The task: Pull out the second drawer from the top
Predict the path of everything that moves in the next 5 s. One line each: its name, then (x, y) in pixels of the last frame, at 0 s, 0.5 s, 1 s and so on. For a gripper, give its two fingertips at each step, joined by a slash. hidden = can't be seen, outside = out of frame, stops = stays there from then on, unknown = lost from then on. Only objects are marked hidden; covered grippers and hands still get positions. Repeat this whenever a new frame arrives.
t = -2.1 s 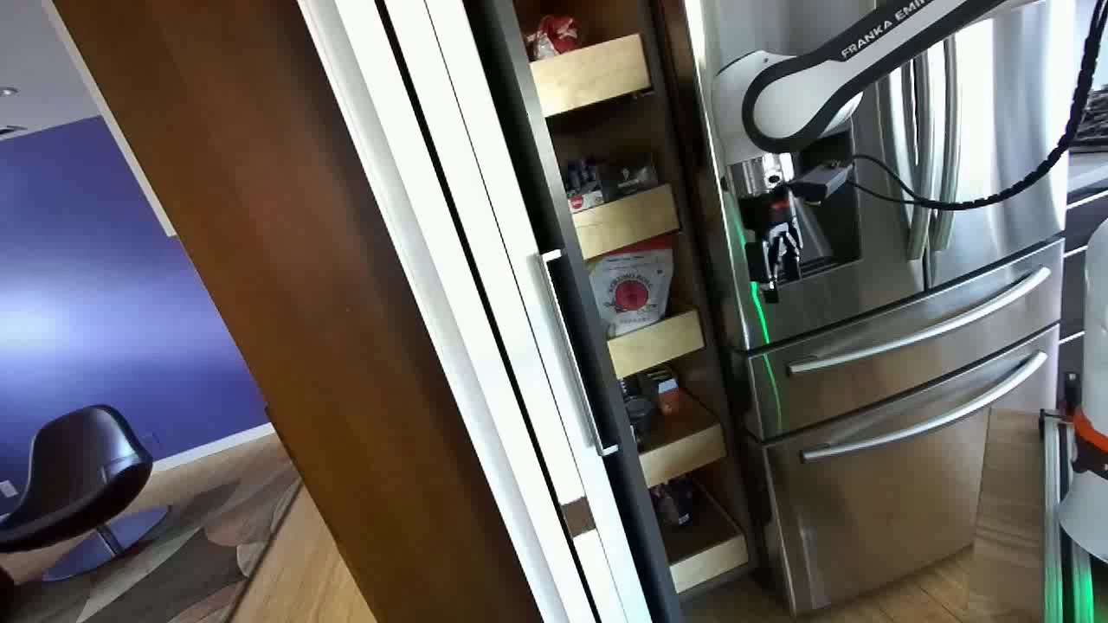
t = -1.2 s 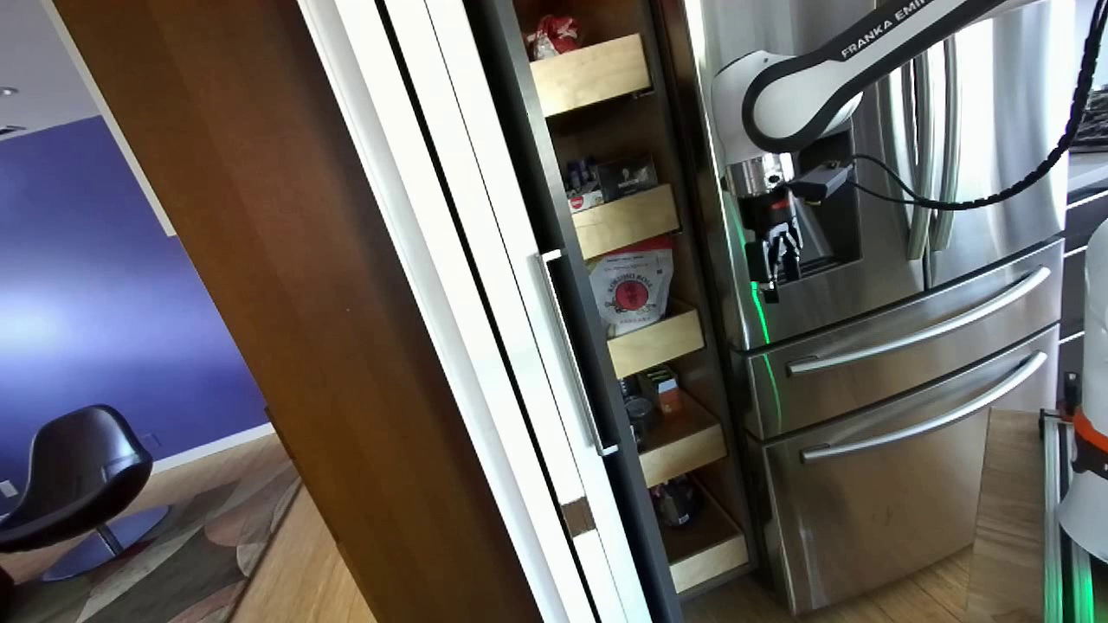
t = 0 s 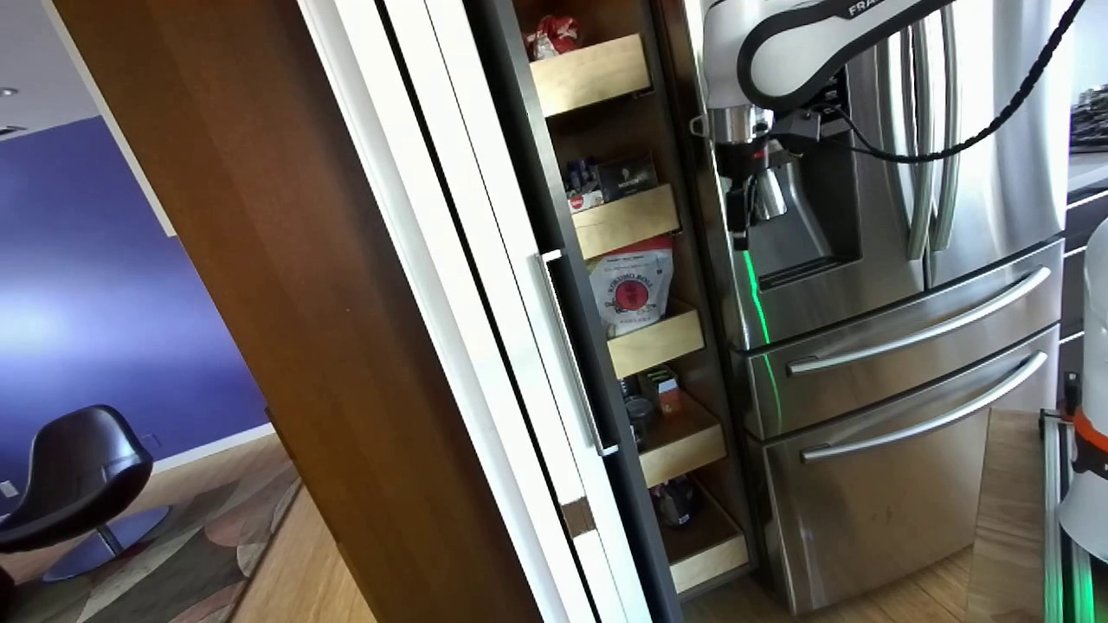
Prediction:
gripper: (750, 226)/(743, 249) (708, 191)/(718, 217) (669, 182)/(688, 209) (665, 180)/(684, 206) (641, 175)/(658, 200) (620, 187)/(636, 211) (604, 194)/(618, 220) (600, 202)/(613, 227) (603, 209)/(618, 233) (604, 210)/(624, 230) (612, 212)/(635, 226)

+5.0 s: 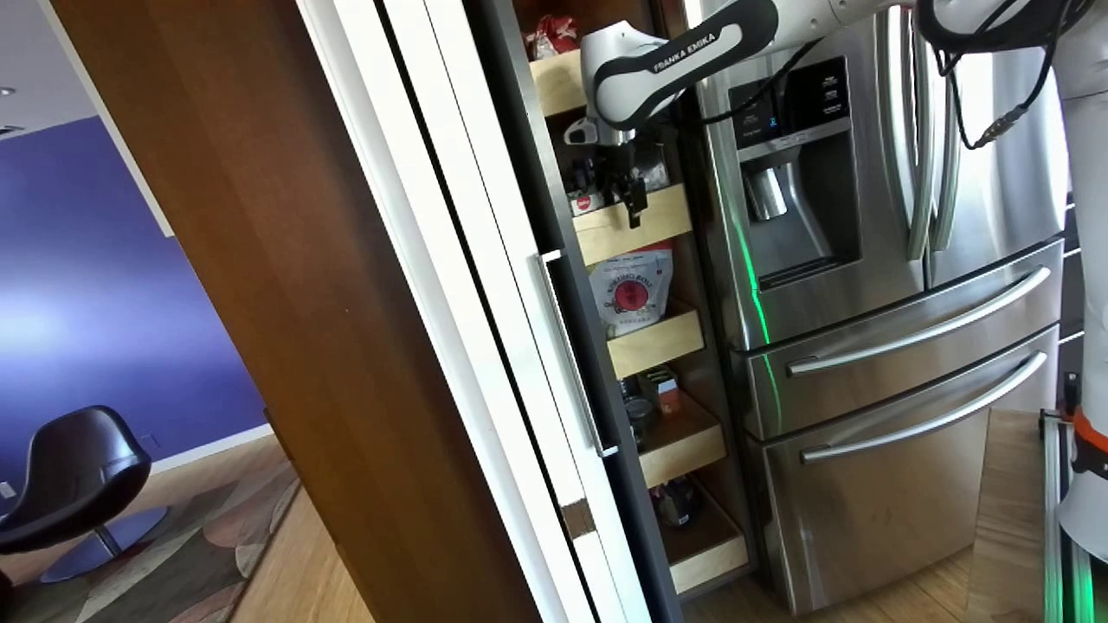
light wooden pull-out drawer: (632, 222) (655, 228) (672, 235) stops
gripper: (612, 212)/(635, 226) (624, 218)/(650, 223) (623, 201)/(640, 211) (659, 167)/(667, 176) (674, 118)/(669, 127) (689, 80)/(664, 93) (709, 58)/(674, 71) (700, 49)/(665, 65) (691, 40)/(653, 55) (669, 56)/(628, 70) (647, 99)/(604, 114)

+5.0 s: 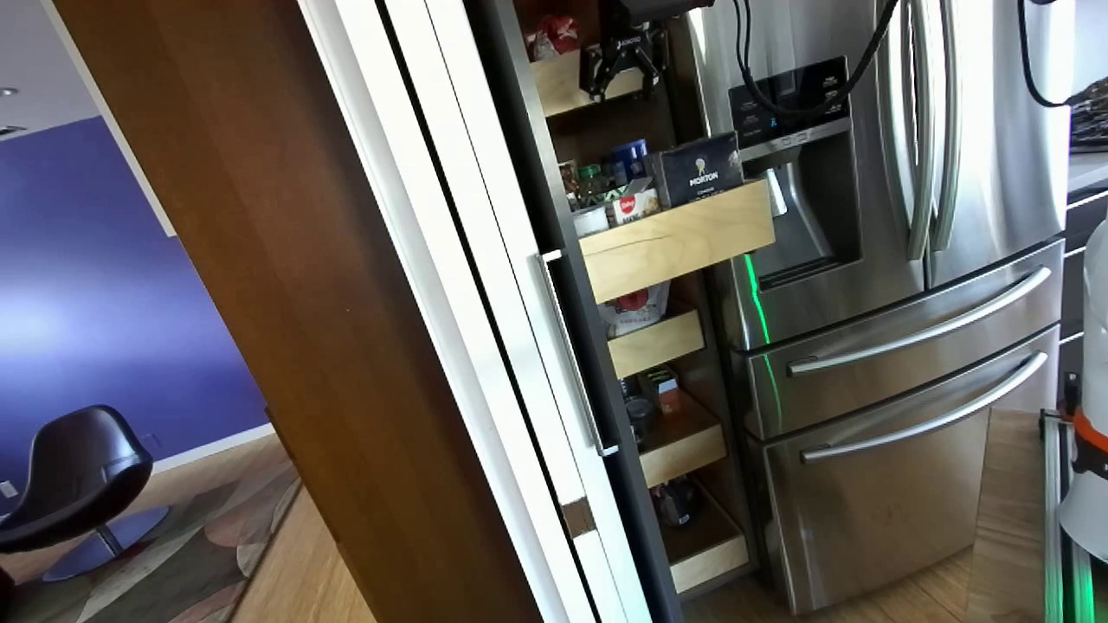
gripper: (647, 99)/(604, 114) (650, 116)/(607, 132) (654, 128)/(612, 144) (655, 139)/(612, 154) (657, 145)/(615, 160) (656, 146)/(614, 160) (649, 151)/(614, 162) (648, 151)/(614, 162) (648, 151)/(614, 162) (652, 145)/(610, 158) (684, 122)/(637, 137)

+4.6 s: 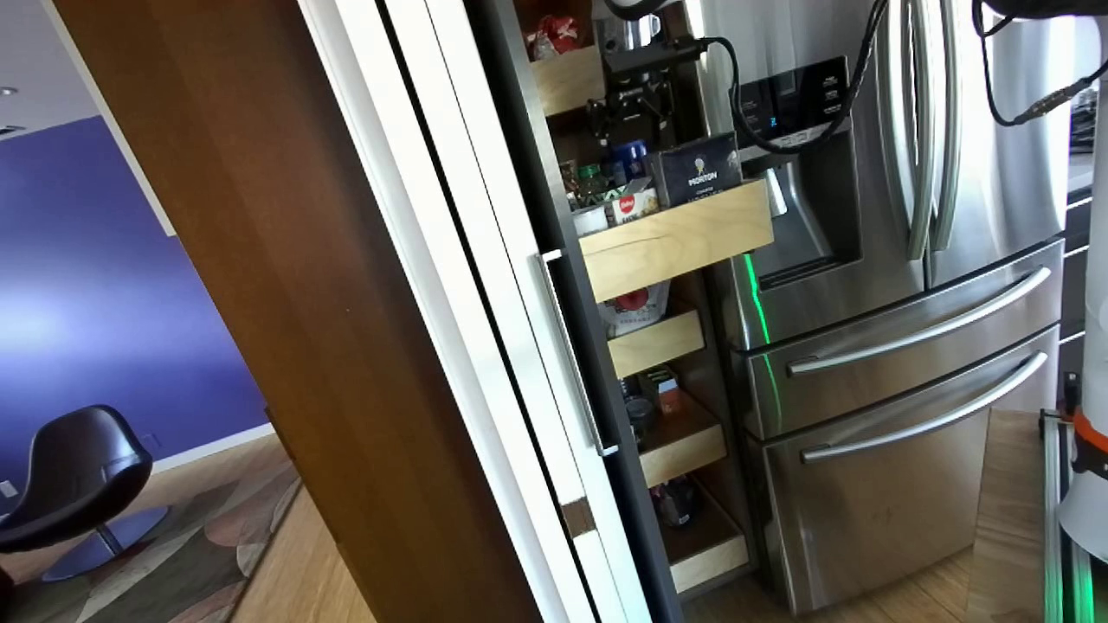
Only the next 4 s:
gripper: (656, 143)/(613, 156) (690, 116)/(642, 132) (692, 106)/(643, 123) (701, 110)/(652, 128) (713, 114)/(664, 133) (719, 151)/(674, 174) (782, 181)/(738, 206) (797, 248)/(756, 271) (808, 257)/(772, 278)

